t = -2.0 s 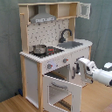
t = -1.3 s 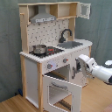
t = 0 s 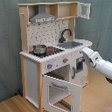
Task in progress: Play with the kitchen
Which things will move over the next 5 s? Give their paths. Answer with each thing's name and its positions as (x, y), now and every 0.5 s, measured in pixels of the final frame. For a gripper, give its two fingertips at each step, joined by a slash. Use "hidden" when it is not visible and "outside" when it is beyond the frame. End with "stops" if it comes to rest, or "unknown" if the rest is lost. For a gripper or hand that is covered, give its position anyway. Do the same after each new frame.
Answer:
gripper: (80, 52)/(83, 59) (81, 50)/(84, 58) (82, 48)/(84, 56) (78, 48)/(80, 56) (73, 52)/(75, 60) (69, 55)/(70, 63) (66, 57)/(66, 66) (63, 64)/(63, 73) (62, 72)/(61, 82) (61, 81)/(61, 91) (61, 87)/(60, 97)

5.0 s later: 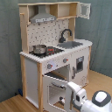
white oven door with window: (62, 98) (62, 98) (62, 98) (63, 96) (63, 94) (62, 91) (61, 89) (60, 88) (59, 87) (57, 86) (56, 85)
gripper: (61, 87)/(60, 97) (60, 90)/(59, 100) (63, 90)/(63, 100) (68, 88)/(67, 97) (72, 85)/(71, 94) (74, 78)/(73, 87) (74, 74)/(73, 82) (70, 73)/(70, 82) (67, 71)/(67, 80) (65, 70)/(65, 78) (65, 71)/(65, 80)

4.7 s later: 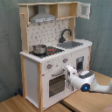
gripper: (64, 70)/(64, 78) (65, 72)/(66, 81) (66, 71)/(67, 80) (66, 67)/(67, 76) (64, 65)/(66, 74) (61, 67)/(64, 74) (59, 66)/(63, 72) (57, 65)/(61, 71) (54, 65)/(59, 70) (53, 64)/(57, 69) (50, 65)/(54, 71)

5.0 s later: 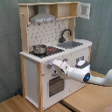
gripper: (50, 65)/(54, 71) (48, 64)/(52, 70) (50, 67)/(50, 67) (50, 66)/(50, 66) (50, 66)/(50, 66) (50, 66)/(50, 66) (50, 66)/(50, 66) (50, 66)/(50, 66) (50, 66)/(50, 66) (50, 66)/(50, 66) (46, 68)/(53, 64)

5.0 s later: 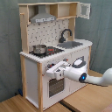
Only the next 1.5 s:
gripper: (46, 68)/(53, 64) (47, 68)/(53, 65) (49, 71)/(56, 68) (52, 72)/(60, 69)

